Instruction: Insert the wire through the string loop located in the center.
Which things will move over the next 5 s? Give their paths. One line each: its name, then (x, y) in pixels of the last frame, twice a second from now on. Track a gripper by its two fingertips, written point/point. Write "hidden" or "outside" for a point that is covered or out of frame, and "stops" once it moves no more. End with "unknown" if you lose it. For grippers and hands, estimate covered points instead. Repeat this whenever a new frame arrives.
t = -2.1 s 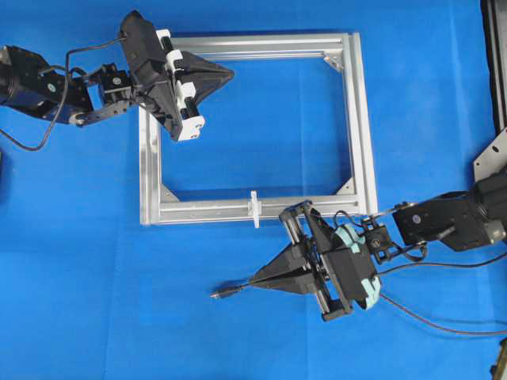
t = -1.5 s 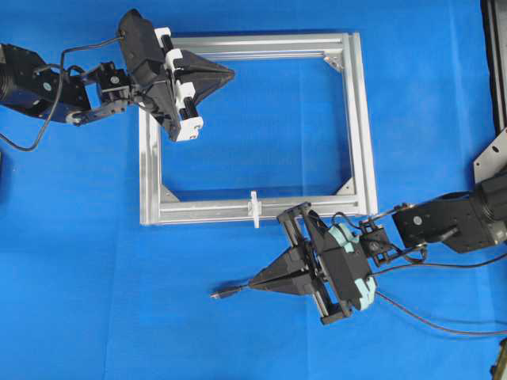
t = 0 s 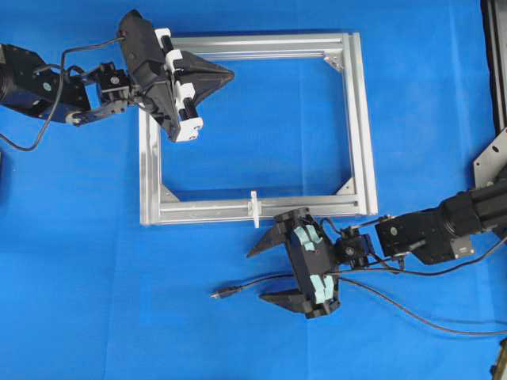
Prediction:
black wire with USB plug: (361, 287) (361, 283) (361, 283) (362, 281) (363, 279) (363, 279) (365, 278) (377, 269) (389, 261) (397, 249) (394, 225)
robot's right gripper: (259, 304)/(248, 255) (253, 284)/(251, 277) (253, 282)/(252, 280) (256, 283)/(256, 281) (258, 283)/(257, 281) (258, 283)/(257, 281) (258, 283)/(257, 281) (258, 283)/(257, 281) (303, 266)/(302, 264) (318, 258)/(318, 256) (309, 208)/(309, 206)

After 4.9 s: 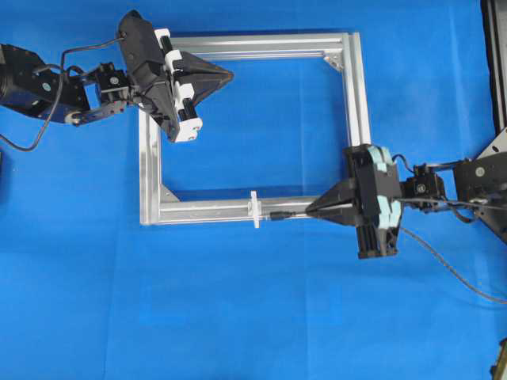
black wire with USB plug: (394, 226) (394, 220) (394, 220) (394, 220) (394, 220) (390, 221) (373, 228) (365, 234) stops
robot's left gripper: (229, 80)/(230, 83) (229, 80)/(230, 83) (229, 80)/(230, 83) (229, 80)/(230, 83) (229, 80)/(230, 83) (229, 80)/(230, 83) (229, 80)/(231, 83) (229, 80)/(231, 84) (232, 133)/(232, 136) (219, 201)/(218, 205) (218, 194)/(218, 207)
robot's right gripper: (309, 214)/(309, 212) (308, 205)/(308, 204) (308, 205)/(308, 204) (308, 205)/(308, 203) (308, 205)/(308, 203) (303, 205)/(303, 204) (261, 213)/(261, 211) (256, 214)/(256, 212) stops

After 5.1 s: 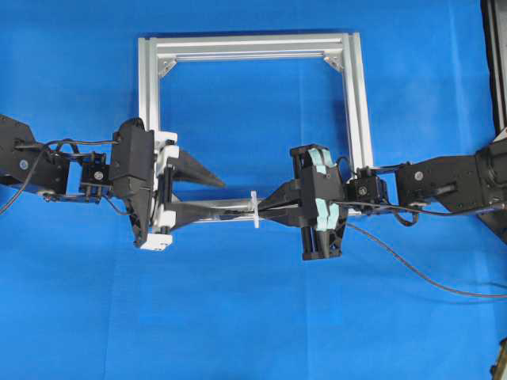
black wire with USB plug: (365, 234) (365, 234) (365, 234) (365, 234) (366, 233) (366, 232) (367, 230) (363, 232) (343, 242) (317, 250) (305, 250)
robot's left gripper: (219, 187)/(217, 215) (225, 177)/(222, 230) (225, 183)/(224, 234) (225, 183)/(224, 234) (223, 195)/(222, 222) (222, 206)/(222, 214) (223, 204)/(222, 212) (222, 204)/(222, 212) (179, 198)/(179, 205) (129, 195)/(128, 202) (109, 194)/(108, 202)
robot's right gripper: (256, 213)/(256, 212) (256, 213)/(256, 212) (256, 214)/(256, 212) (256, 213)/(256, 212) (256, 213)/(256, 212) (257, 215)/(257, 214) (258, 233)/(257, 201) (259, 245)/(256, 192) stops

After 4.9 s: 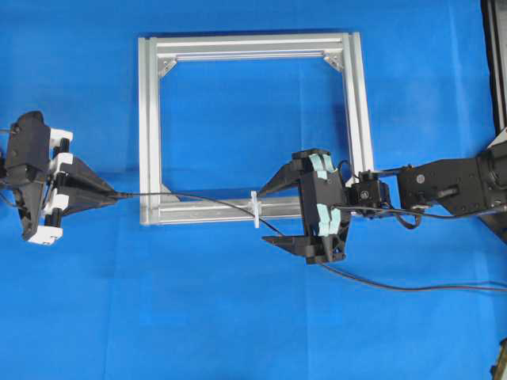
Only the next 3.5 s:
robot's left gripper: (110, 193)/(109, 201) (111, 187)/(108, 209) (112, 173)/(107, 221) (127, 176)/(122, 225) (133, 176)/(127, 225) stops
robot's right gripper: (261, 244)/(258, 191) (261, 244)/(258, 191) (262, 244)/(259, 191) (270, 241)/(266, 185) (274, 240)/(270, 183) stops

